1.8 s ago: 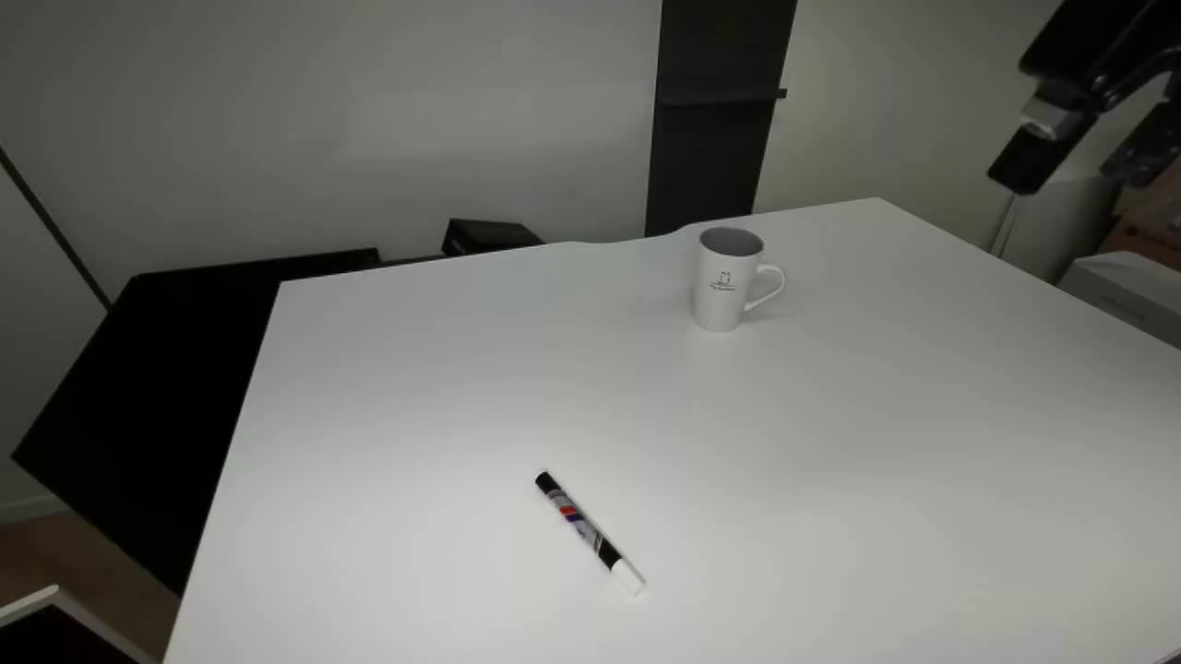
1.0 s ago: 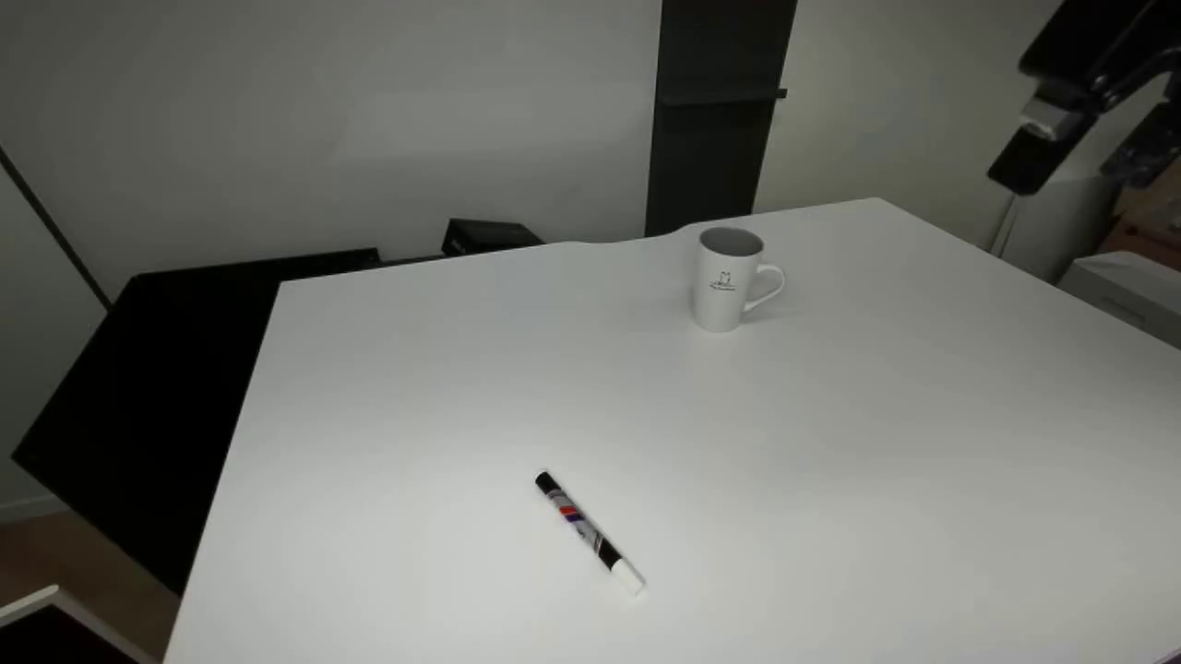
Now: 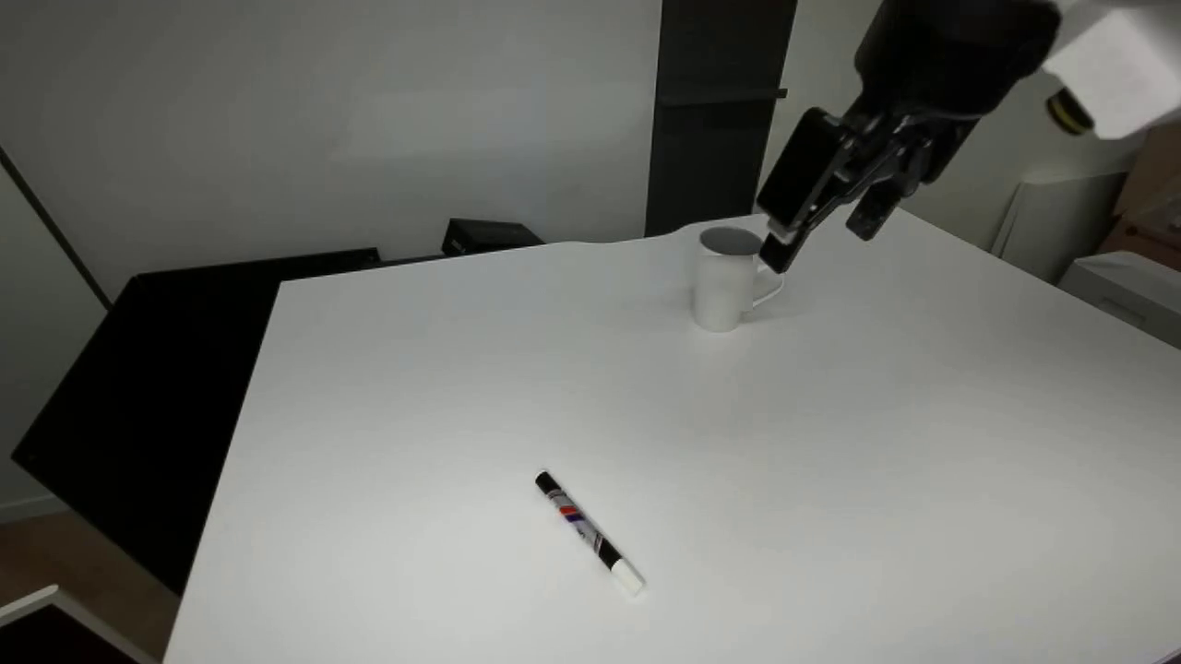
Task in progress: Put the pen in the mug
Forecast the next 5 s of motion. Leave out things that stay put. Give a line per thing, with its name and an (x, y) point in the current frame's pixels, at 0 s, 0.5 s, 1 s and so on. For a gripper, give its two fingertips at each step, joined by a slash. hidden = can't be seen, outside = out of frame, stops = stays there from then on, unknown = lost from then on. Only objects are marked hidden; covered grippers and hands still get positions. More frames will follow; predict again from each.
black and white marker pen: (590, 533) (590, 533) (590, 533) (590, 533) (590, 533) (590, 533) (590, 533) (590, 533) (599, 526) (616, 512) (648, 436)
gripper: (856, 228)/(776, 258) (727, 315)/(655, 347) (652, 395)/(581, 438) (635, 438)/(559, 491) (670, 464)/(599, 523) (687, 492)/(620, 560) (682, 500)/(610, 564) (686, 518)/(609, 579) (669, 543)/(606, 593) (649, 545)/(620, 566) (684, 478)/(662, 490)

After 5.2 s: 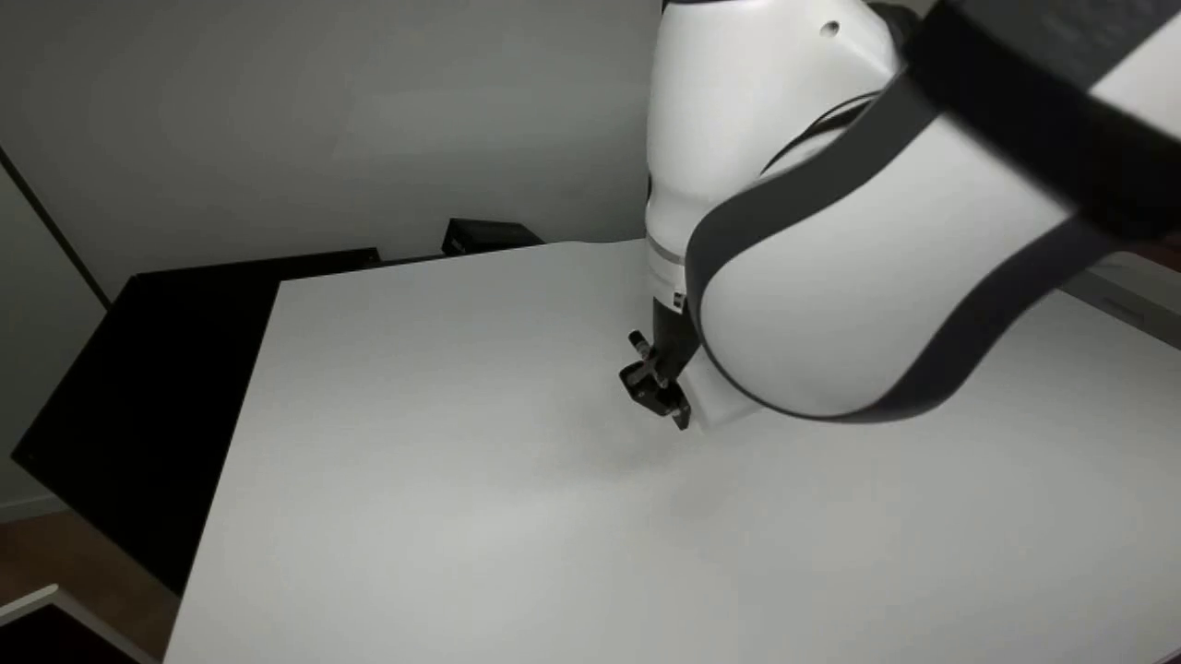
black and white marker pen: (666, 384) (729, 253) (810, 158) (819, 135) (784, 142) (738, 156) (721, 151) stops
gripper: (697, 415)/(674, 425) (749, 271)/(721, 276) (843, 162)/(811, 162) (840, 125)/(812, 116) (775, 154)/(756, 140) (725, 154)/(712, 138) (712, 141)/(701, 125) stops

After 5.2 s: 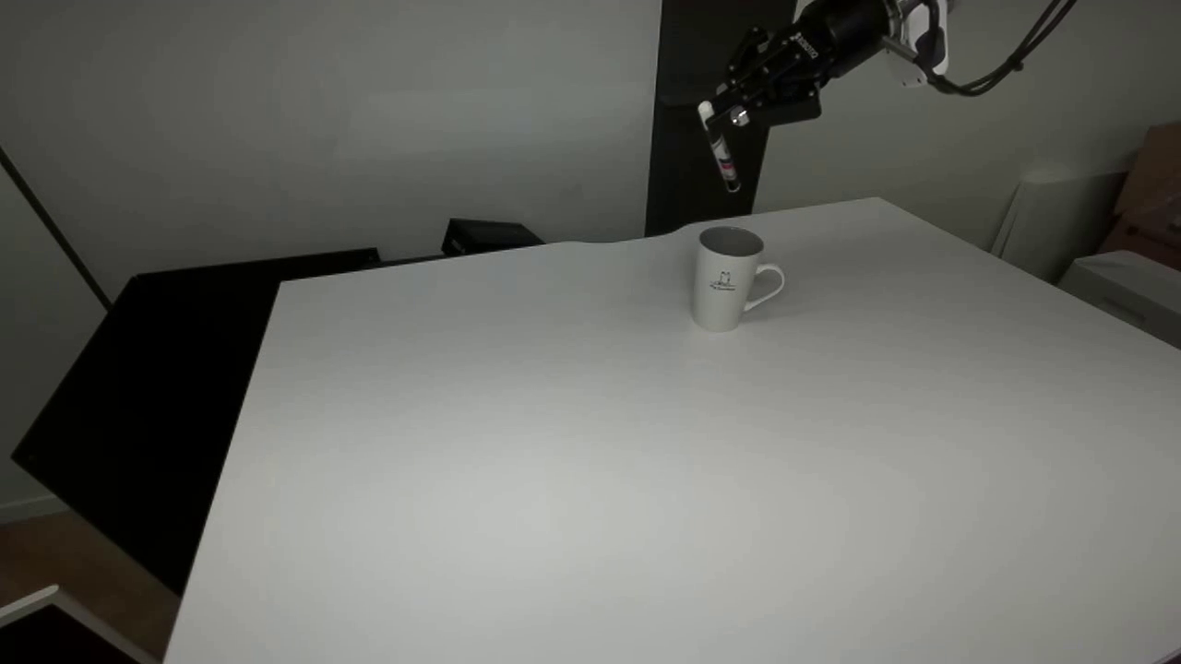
black and white marker pen: (720, 148) (718, 165) (716, 183) (705, 189) (699, 203) (682, 191) (688, 181) (707, 185) (716, 201) (710, 213) (726, 226)
gripper: (711, 134)/(702, 119) (713, 145)/(705, 131) (707, 173)/(699, 159) (694, 179)/(687, 166) (686, 193)/(679, 179) (669, 185)/(662, 171) (675, 172)/(667, 157) (695, 177)/(688, 162) (703, 194)/(696, 180) (696, 206)/(688, 192) (714, 214)/(707, 201)

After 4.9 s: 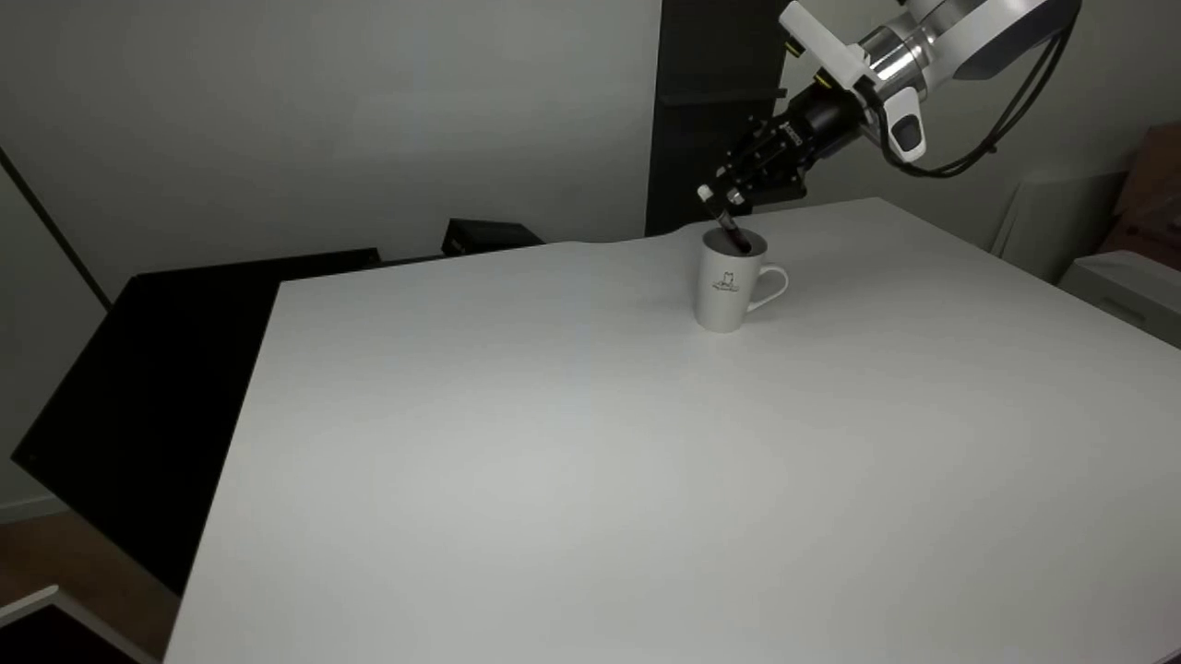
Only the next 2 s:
black and white marker pen: (725, 220) (729, 271) stops
gripper: (712, 212)/(705, 198) (719, 236)/(708, 216) (718, 232)/(678, 191) (774, 200)/(690, 168) (876, 200)/(764, 198)

